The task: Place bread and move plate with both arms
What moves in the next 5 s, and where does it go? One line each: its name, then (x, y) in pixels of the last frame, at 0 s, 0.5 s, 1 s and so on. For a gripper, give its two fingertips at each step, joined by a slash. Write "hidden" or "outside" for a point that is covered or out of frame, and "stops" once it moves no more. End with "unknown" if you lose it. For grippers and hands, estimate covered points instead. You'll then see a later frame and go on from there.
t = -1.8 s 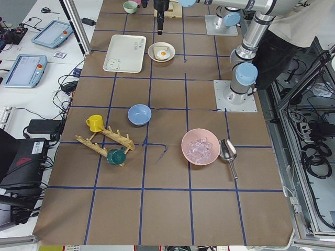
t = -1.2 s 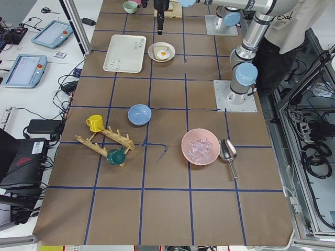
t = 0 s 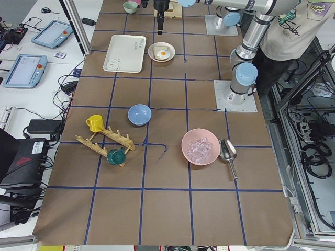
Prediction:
robot's right gripper: outside outside outside outside outside (162, 2)/outside (162, 5)/(160, 1) (163, 6)/(162, 2) (165, 7)/(163, 3) stops

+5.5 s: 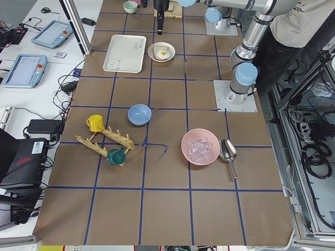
plain bread slice: (167, 7) (167, 7) (166, 8) (162, 10) (157, 12) (156, 19) (160, 38) (164, 49) stops
robot's right gripper: (165, 5)/(165, 4) (165, 4)/(165, 4) (163, 0)/outside outside outside (156, 14)/(155, 13) (160, 37)/(159, 36) (163, 44)/(162, 44) stops

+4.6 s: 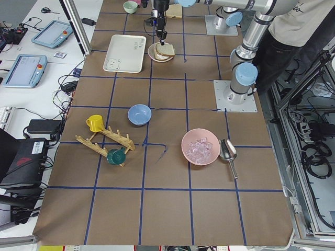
robot's left gripper: (160, 35)/(160, 25) (160, 35)/(160, 25) (160, 35)/(160, 25) (159, 35)/(159, 24) (159, 47)/(159, 36) (162, 63)/(162, 52) (165, 66)/(164, 56) (165, 65)/(165, 59) (165, 63)/(164, 62) (163, 62)/(163, 62) (162, 60)/(162, 60)
robot's right gripper: (163, 45)/(162, 45) (163, 45)/(162, 45) (158, 39)/(153, 36) (149, 17)/(144, 13) outside outside outside stops

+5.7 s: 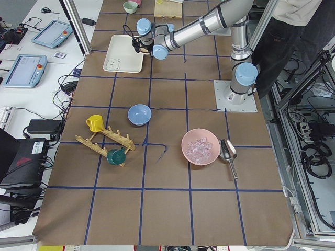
round cream plate: (150, 45) (132, 44) (127, 46) (123, 49) (120, 52) stops
bread slice with fried egg: (150, 47) (133, 45) (128, 47) (124, 51) (121, 53) stops
robot's left gripper: (151, 54)/(151, 53) (136, 52)/(136, 52) (126, 57)/(126, 56) (125, 61)/(125, 60) (127, 66)/(125, 60) (125, 66)/(122, 56) (129, 58)/(127, 46) (147, 50)/(146, 39) (163, 44)/(163, 33) (169, 40)/(169, 29) (166, 40)/(166, 29)

